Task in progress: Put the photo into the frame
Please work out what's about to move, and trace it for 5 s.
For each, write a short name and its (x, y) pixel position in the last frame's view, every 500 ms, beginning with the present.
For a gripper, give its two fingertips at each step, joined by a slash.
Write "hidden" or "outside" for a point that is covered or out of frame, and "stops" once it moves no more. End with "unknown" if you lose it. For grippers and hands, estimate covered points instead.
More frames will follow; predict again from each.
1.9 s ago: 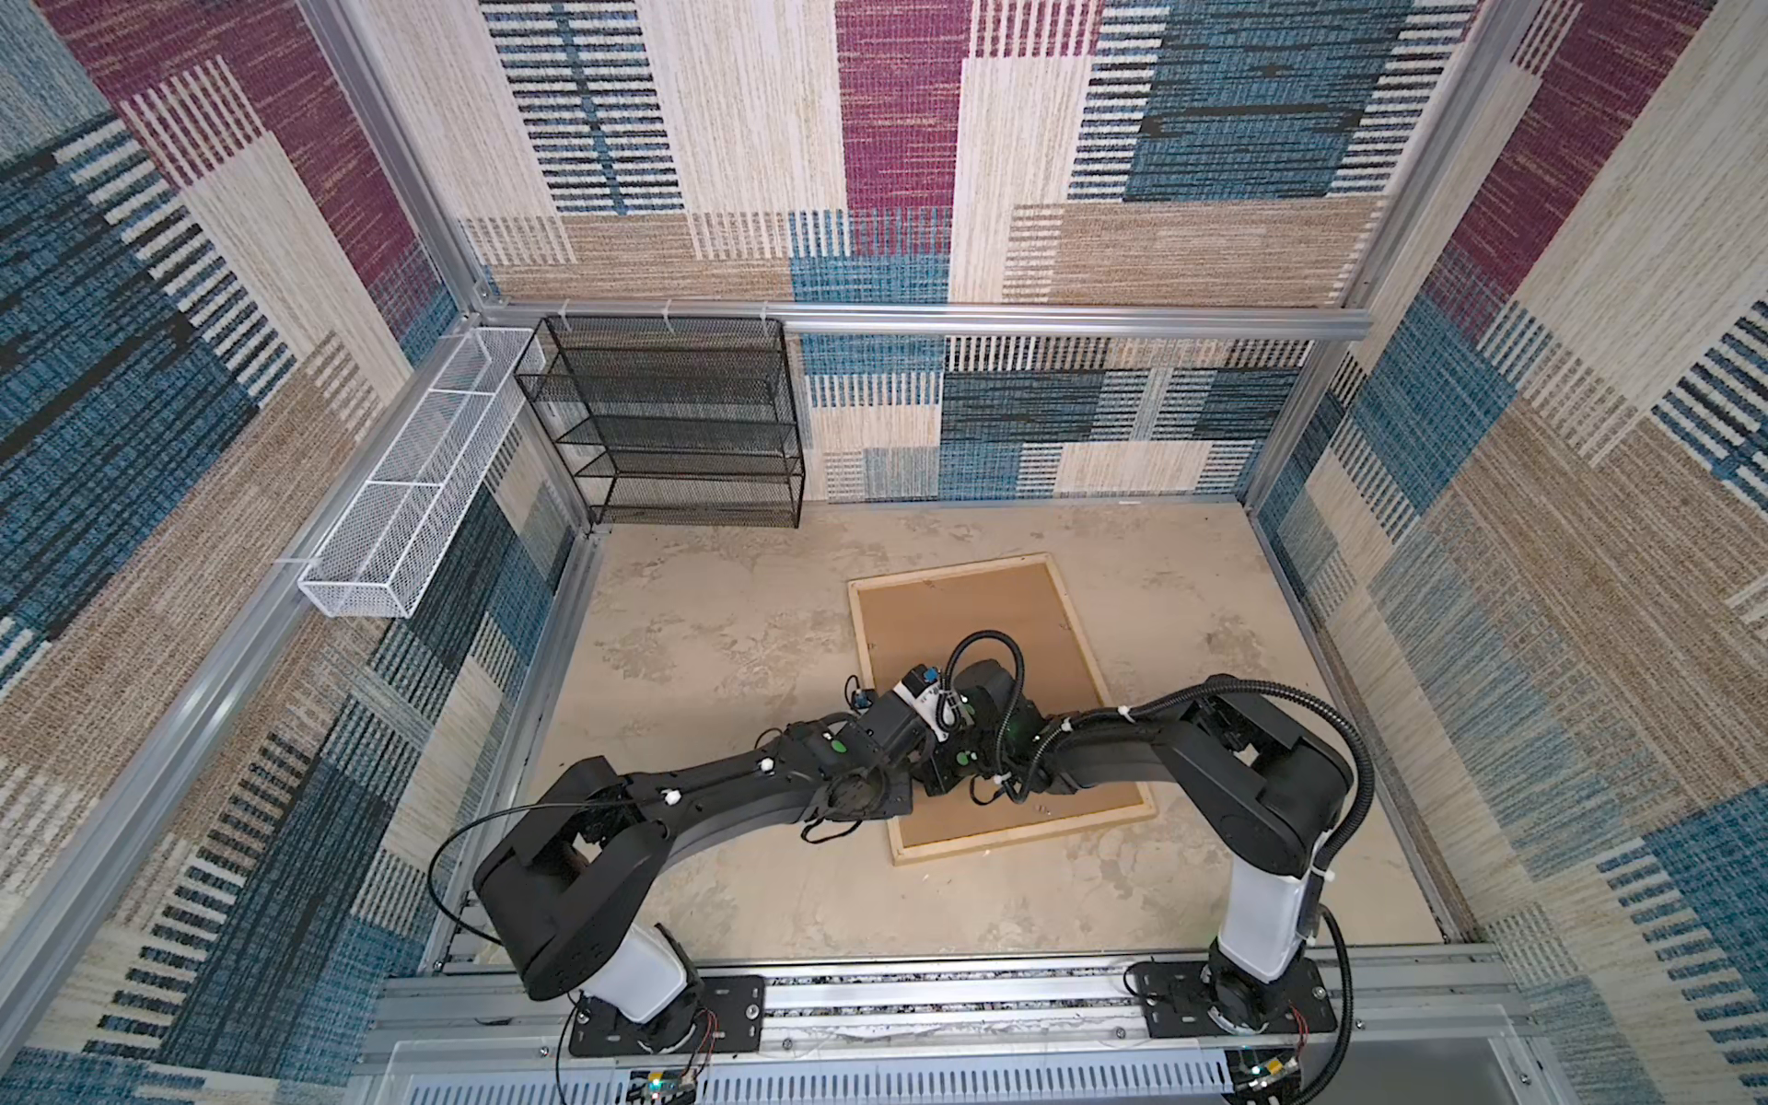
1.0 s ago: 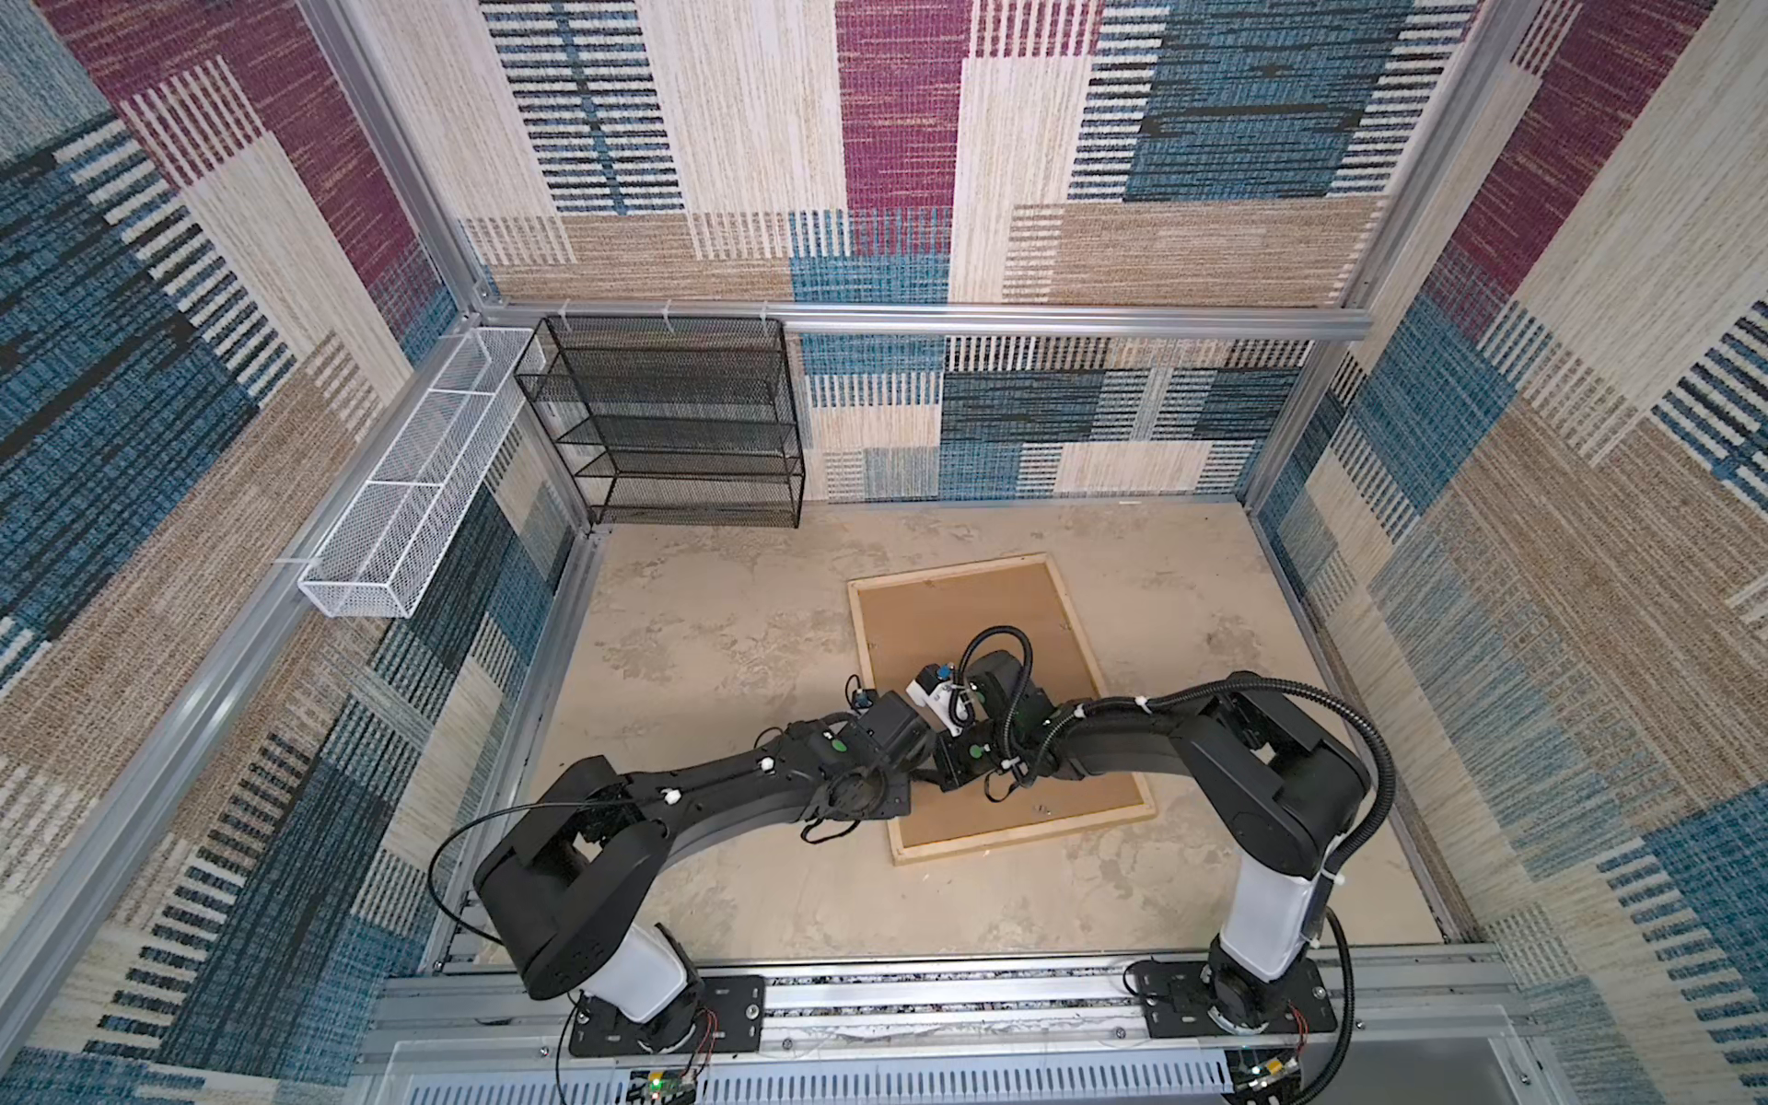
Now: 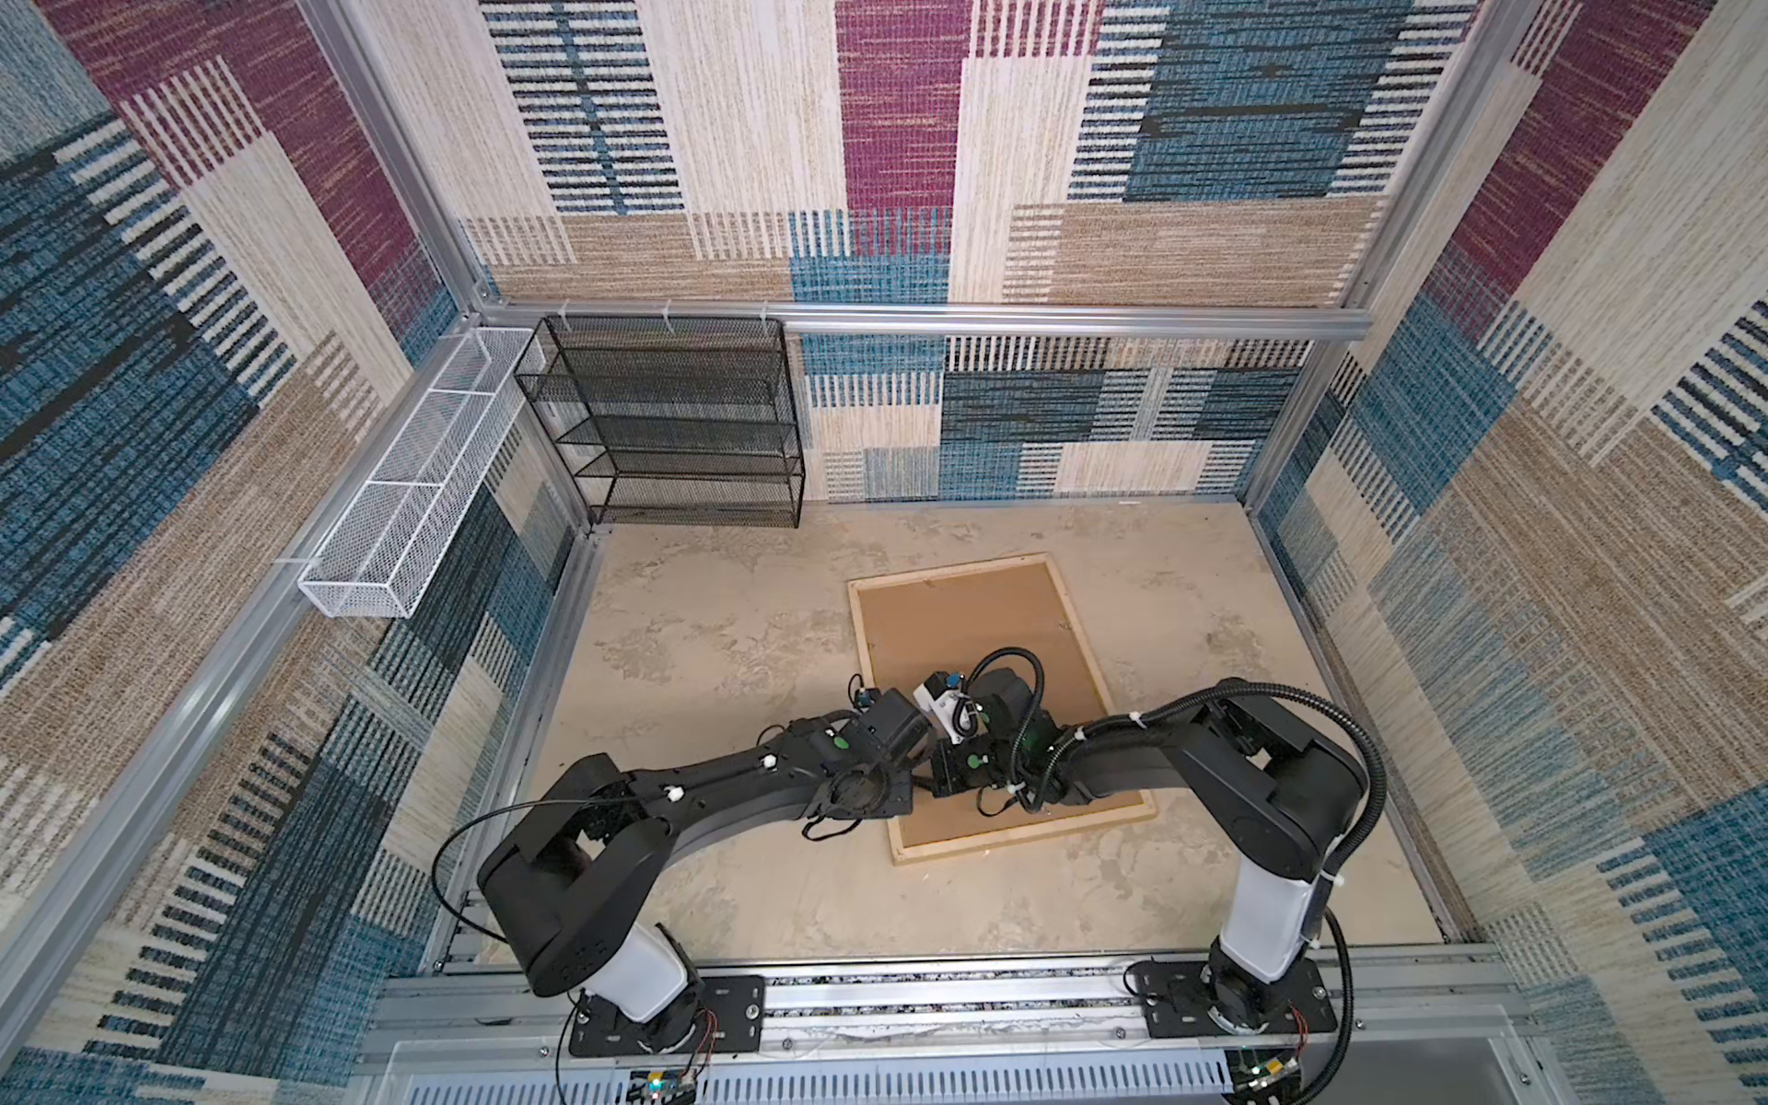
wooden picture frame with photo: (984, 693) (984, 693) (990, 688) (999, 681) (1000, 680) (1000, 680) (1003, 676) (1008, 669) (1029, 670) (1029, 651) (1025, 638)
robot's left gripper: (881, 803)/(886, 803) (882, 803)/(886, 803) (873, 802)/(887, 802) (893, 784)/(909, 784) (889, 786)/(906, 786) (916, 822)/(931, 824) (939, 849)/(953, 851) (913, 828)/(927, 827) (868, 766)/(882, 764) (857, 665)/(869, 663) (839, 647)/(854, 645)
robot's right gripper: (905, 776)/(905, 776) (900, 772)/(900, 772) (916, 763)/(924, 762) (957, 712)/(979, 709) (974, 680)/(1006, 677) (979, 548)/(1008, 547) (965, 525)/(992, 522) (993, 535)/(1018, 533) (1079, 555)/(1104, 559) (1116, 618)/(1142, 626) (1119, 652)/(1144, 662)

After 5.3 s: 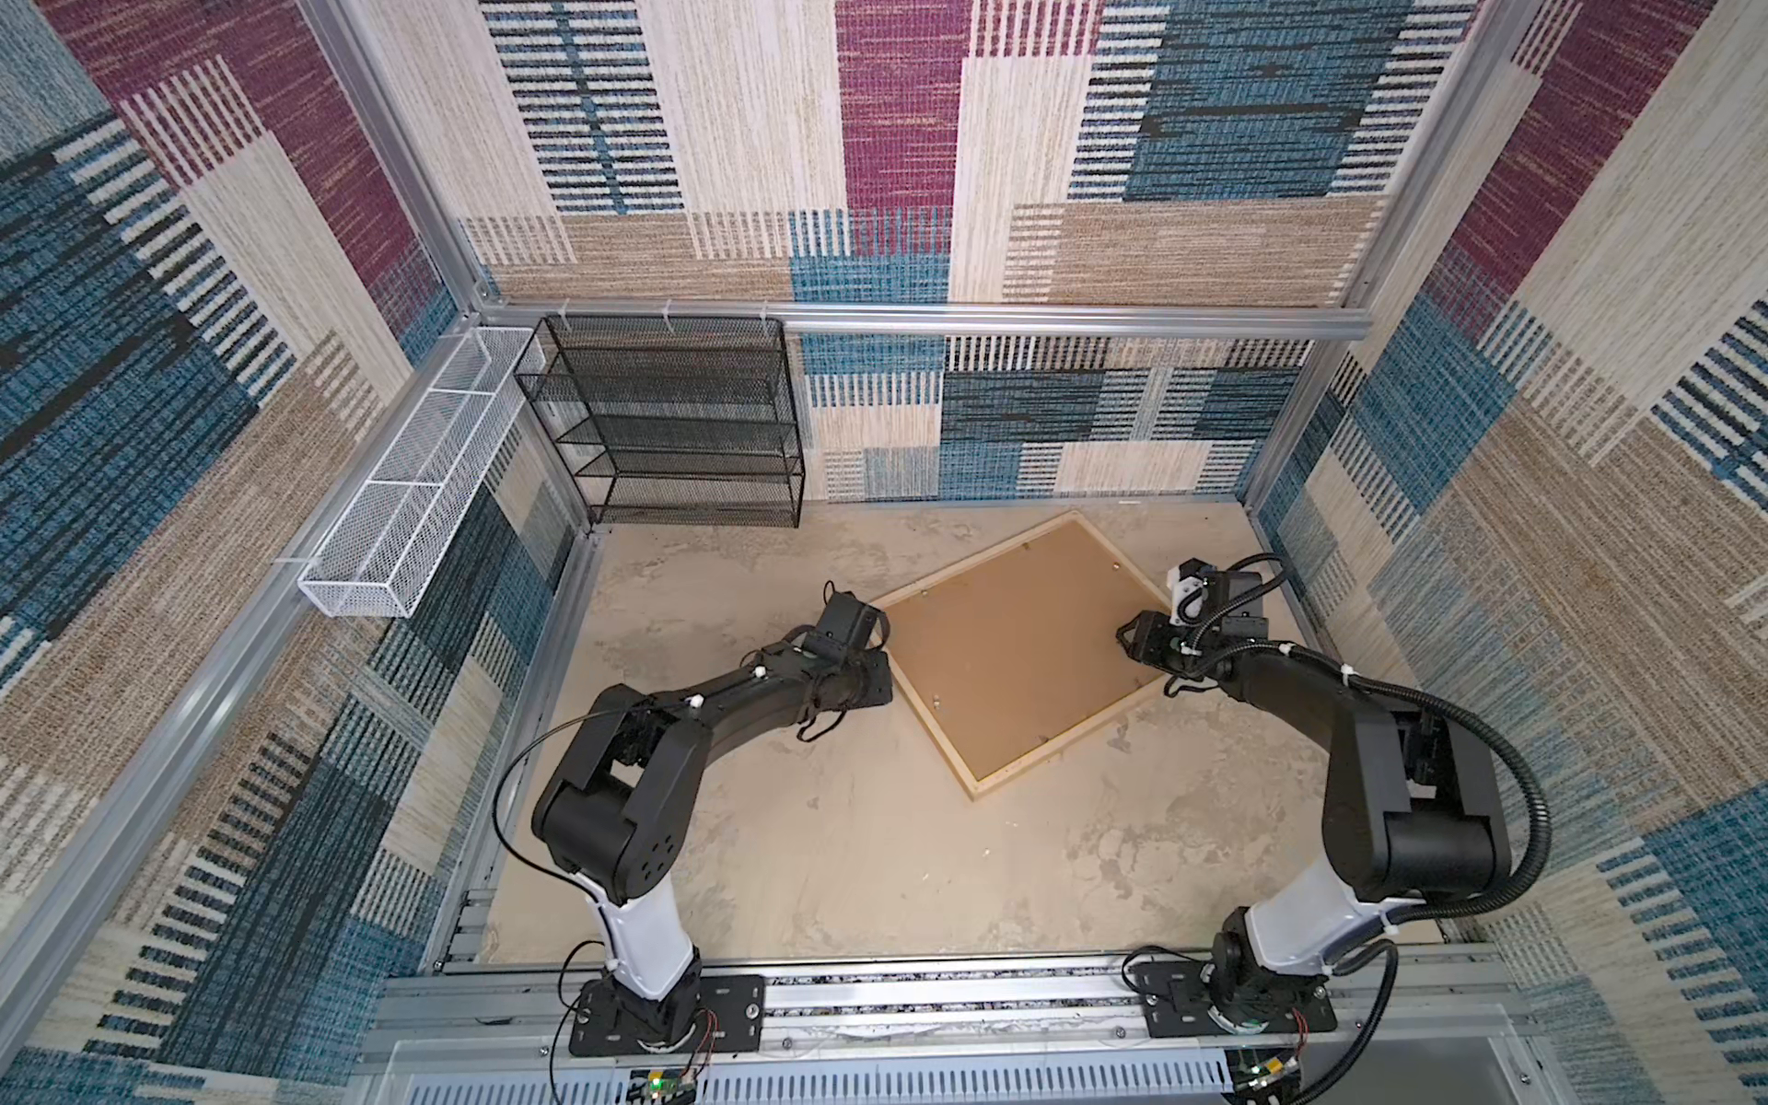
wooden picture frame with photo: (1025, 638) (1025, 639) (1025, 642) (1029, 658) (1042, 702) stops
robot's left gripper: (864, 686)/(885, 683) (914, 728)/(942, 723) (916, 723)/(932, 722) (881, 694)/(893, 695) stops
robot's right gripper: (1118, 633)/(1143, 642) (1094, 629)/(1119, 638) (1074, 626)/(1099, 633) (1007, 655)/(1030, 656) (934, 686)/(947, 684) (919, 685)/(925, 684) (905, 678)/(911, 678) (896, 679)/(900, 679) (895, 680)/(898, 680) (925, 638)/(938, 637) (1101, 601)/(1136, 609)

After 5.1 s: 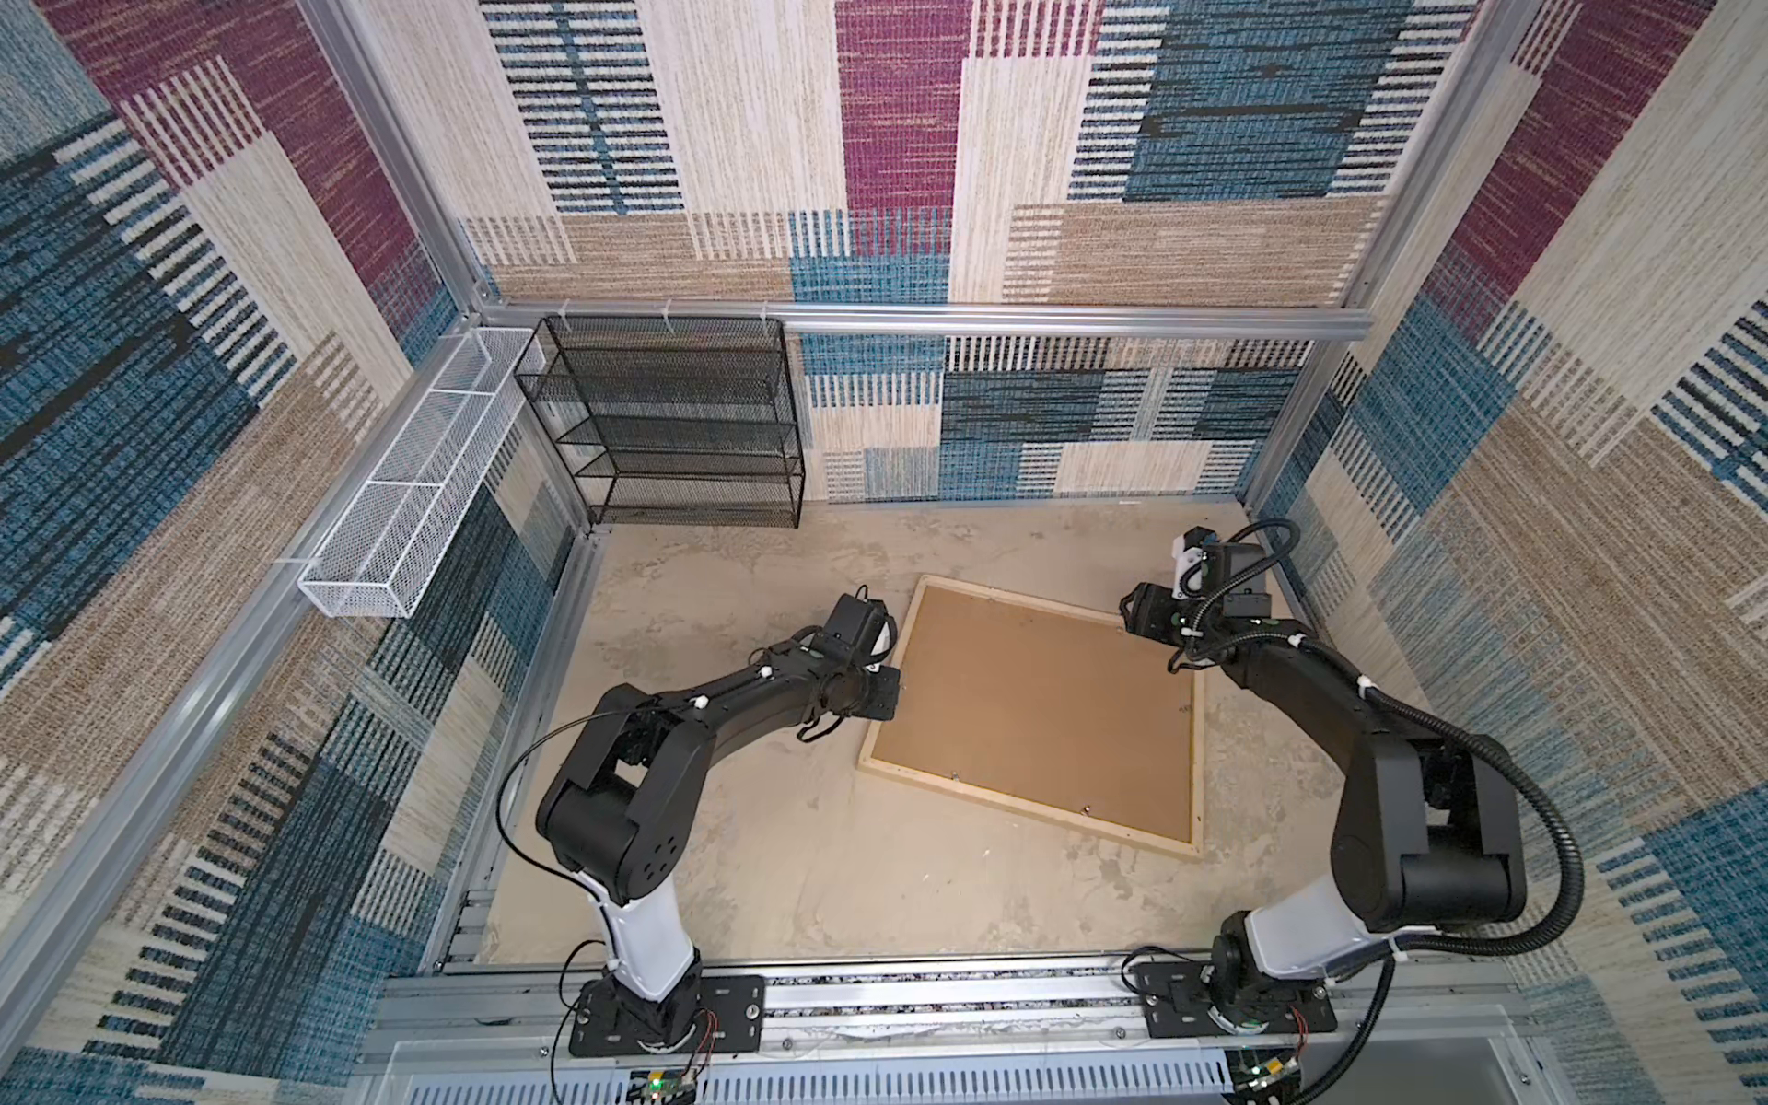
wooden picture frame with photo: (1042, 702) (1036, 700) (1004, 683) (968, 671) (953, 666) (953, 666) (953, 666) (955, 659) (957, 649) stops
robot's left gripper: (874, 694)/(893, 697) (876, 696)/(889, 699) (835, 693)/(845, 694) (789, 687)/(807, 688) (772, 681)/(795, 681) (794, 678)/(819, 679) (852, 684)/(879, 693) (893, 719)/(920, 735) (951, 758)/(976, 785) (974, 751)/(993, 781) (984, 734)/(997, 761)
robot's right gripper: (1122, 603)/(1159, 613) (1131, 602)/(1168, 614) (1128, 611)/(1164, 623) (1103, 638)/(1133, 647) (1081, 655)/(1105, 658) (1087, 657)/(1103, 658) (1090, 661)/(1102, 662) (1093, 656)/(1101, 656) (1099, 626)/(1107, 627) stops

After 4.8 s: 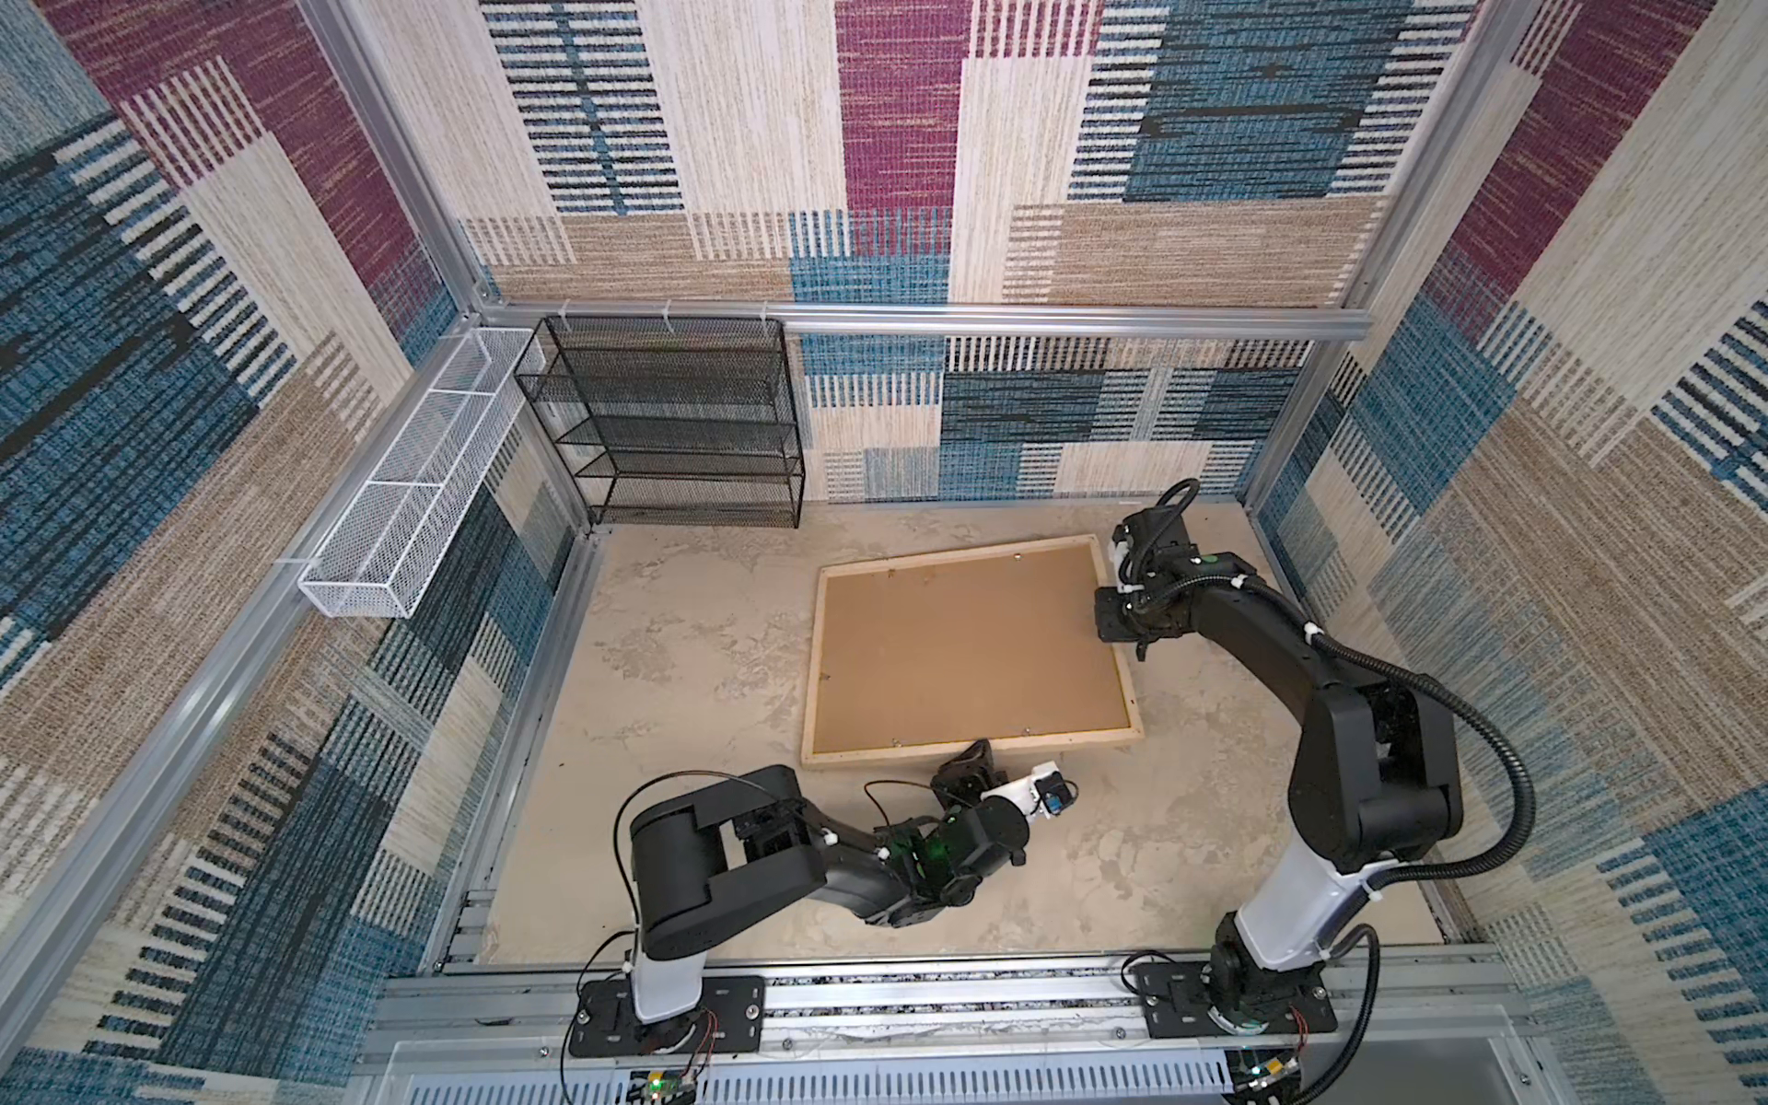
wooden picture frame with photo: (967, 646) (970, 646) (970, 646) (967, 635) (954, 611) (931, 594) (906, 583) (945, 648) (978, 679) (988, 703) (989, 712)
robot's left gripper: (984, 741)/(1000, 770) (986, 722)/(998, 747) (990, 730)/(993, 741) (998, 699)/(1002, 709) (993, 602)/(1001, 615) (959, 571)/(972, 584) (936, 529)/(953, 536) (952, 542)/(968, 541) (921, 576)/(935, 574) (885, 646)/(901, 641) (875, 667)/(891, 663)
robot's right gripper: (1108, 623)/(1116, 623) (1112, 629)/(1120, 629) (1111, 628)/(1119, 627) (1156, 584)/(1197, 590) (1204, 581)/(1246, 595) (1201, 579)/(1240, 593) (1188, 585)/(1225, 599) (1183, 589)/(1220, 603) (1160, 609)/(1195, 622) (1097, 645)/(1128, 657) (1092, 651)/(1123, 663)

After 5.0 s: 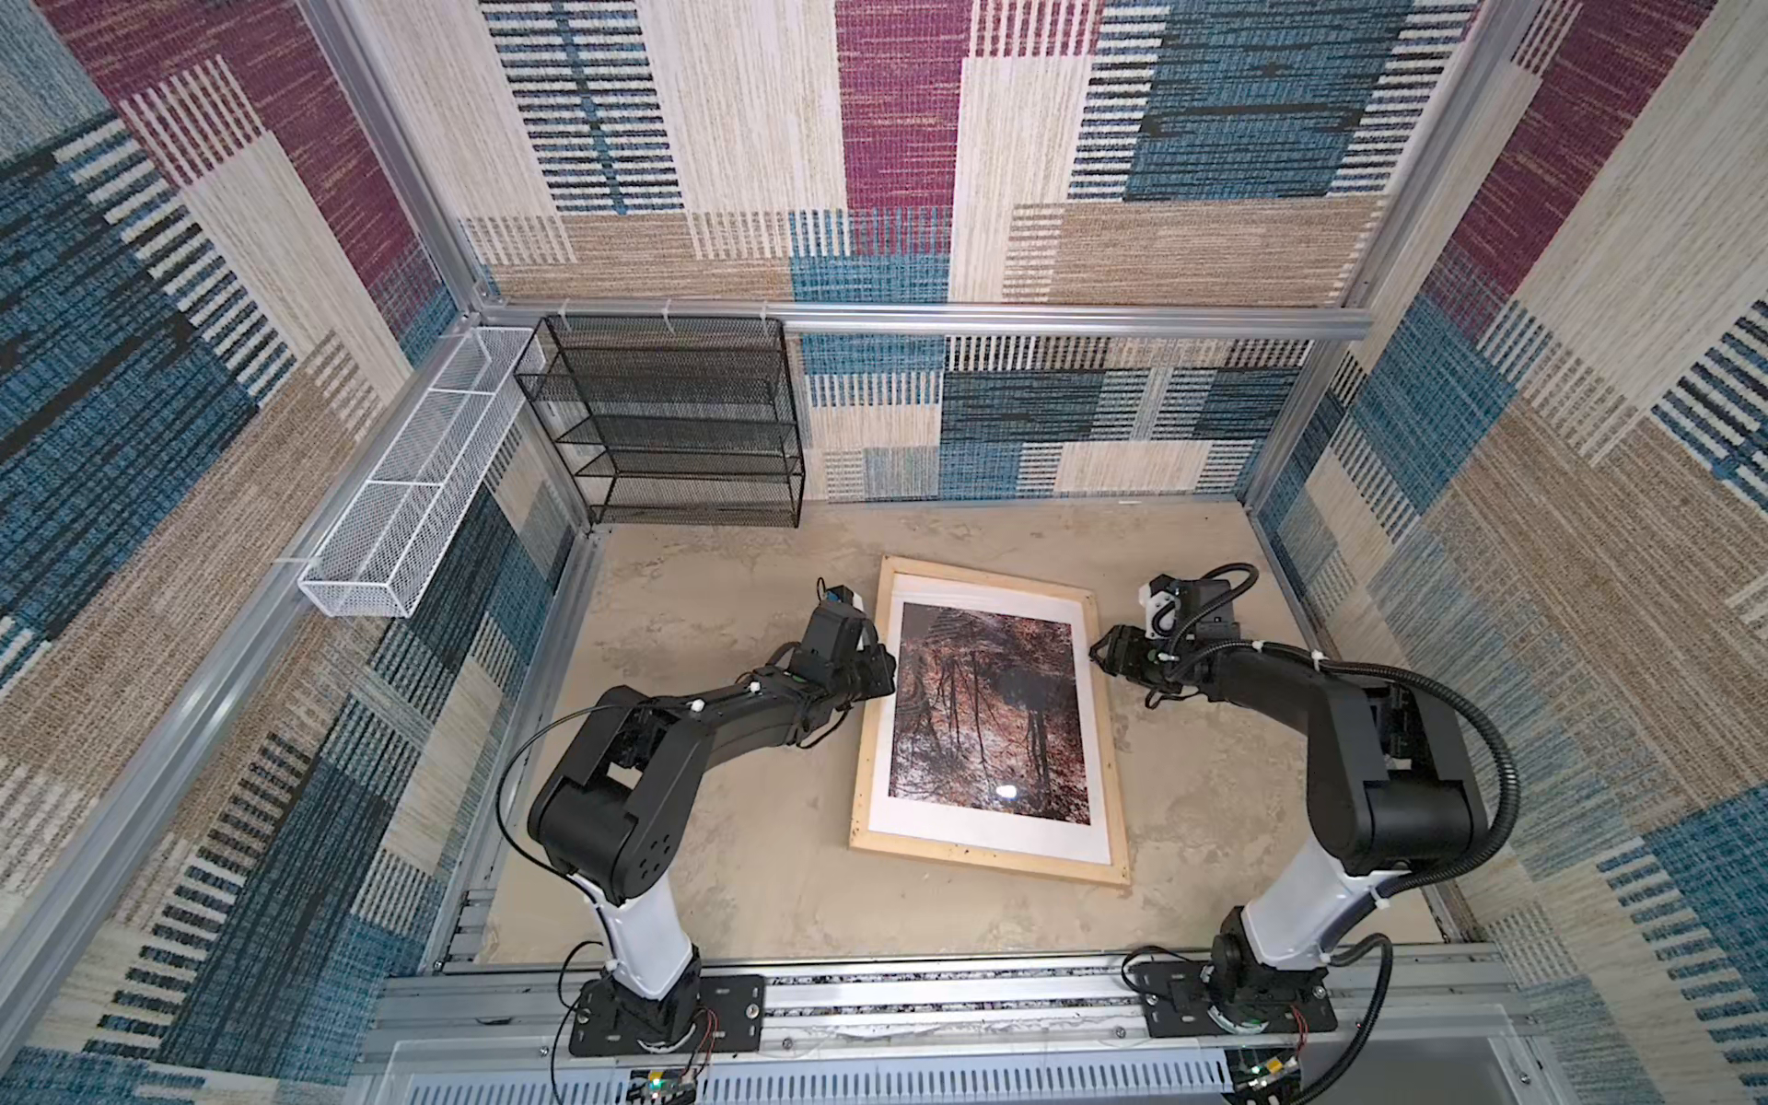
wooden picture frame with photo: (989, 713) (983, 716) (981, 719) (991, 720) (987, 715) (975, 710) (975, 710) (975, 710) (973, 708) (965, 695) (957, 672)
robot's left gripper: (874, 666)/(890, 662) (835, 662)/(869, 657) (833, 687)/(856, 684) (853, 699)/(869, 697) (851, 730)/(863, 729) (812, 761)/(838, 757) (816, 652)/(854, 649) (814, 601)/(846, 597) (819, 614)/(848, 610) (807, 666)/(834, 662) (824, 758)/(852, 751)
robot's right gripper: (1092, 651)/(1124, 663) (1093, 650)/(1125, 661) (1088, 649)/(1118, 660) (1079, 634)/(1107, 644) (1021, 589)/(1047, 595) (968, 558)/(995, 561) (1033, 614)/(1075, 620) (1080, 724)/(1129, 745) (1084, 752)/(1133, 779) (1076, 705)/(1126, 727) (1040, 601)/(1083, 614)

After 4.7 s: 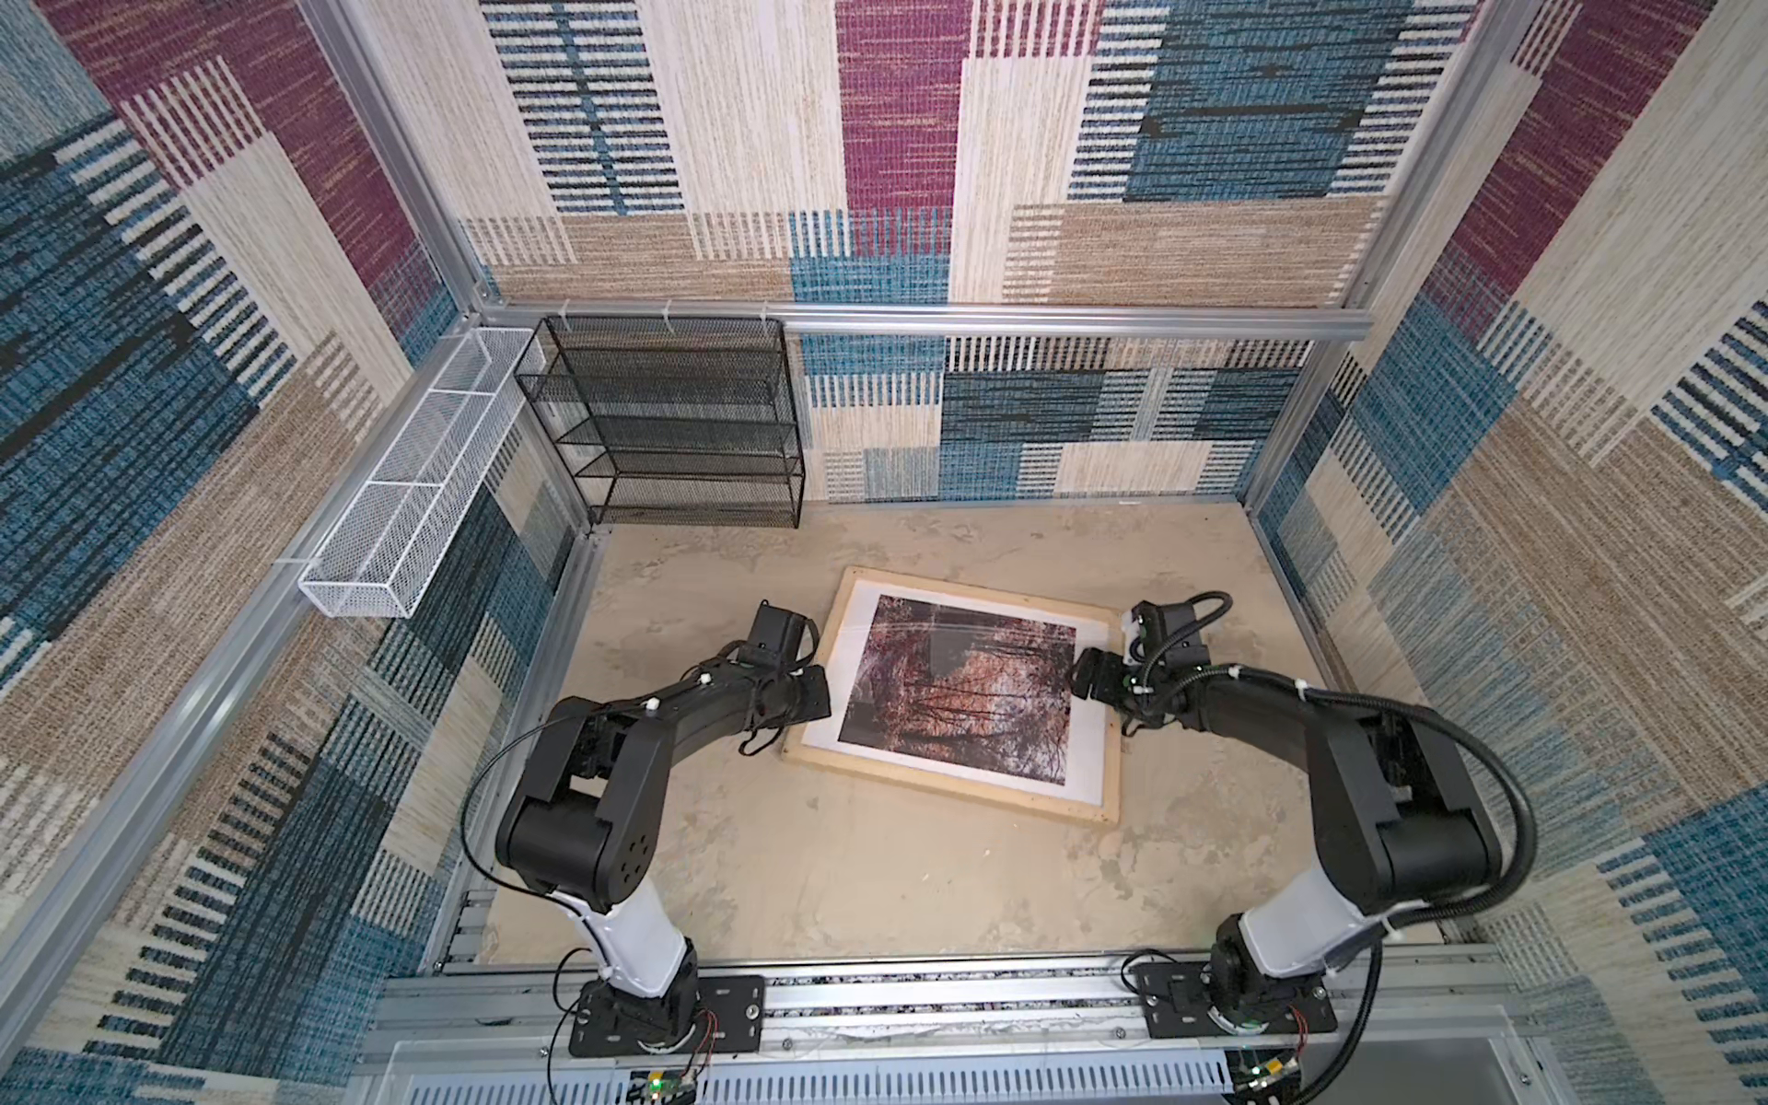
wooden picture frame with photo: (961, 691) (956, 669) (956, 680) (956, 680) (956, 680) (960, 684) (967, 696) (974, 710) (981, 724) stops
robot's left gripper: (802, 707)/(830, 700) (848, 784)/(877, 777) (865, 768)/(905, 762) (832, 628)/(867, 626) (832, 614)/(862, 613) (831, 650)/(858, 647) (846, 748)/(874, 745) (851, 779)/(881, 773) (852, 782)/(882, 775) (821, 673)/(863, 668) (759, 590)/(830, 587)
robot's right gripper: (1066, 675)/(1115, 694) (1019, 574)/(1058, 584) (1044, 550)/(1082, 562) (1085, 619)/(1129, 636) (1073, 703)/(1113, 723) (1064, 675)/(1099, 692) (1061, 663)/(1089, 674) (1062, 682)/(1089, 691) (1059, 680)/(1088, 691) (1098, 631)/(1134, 647) (1179, 559)/(1243, 583)

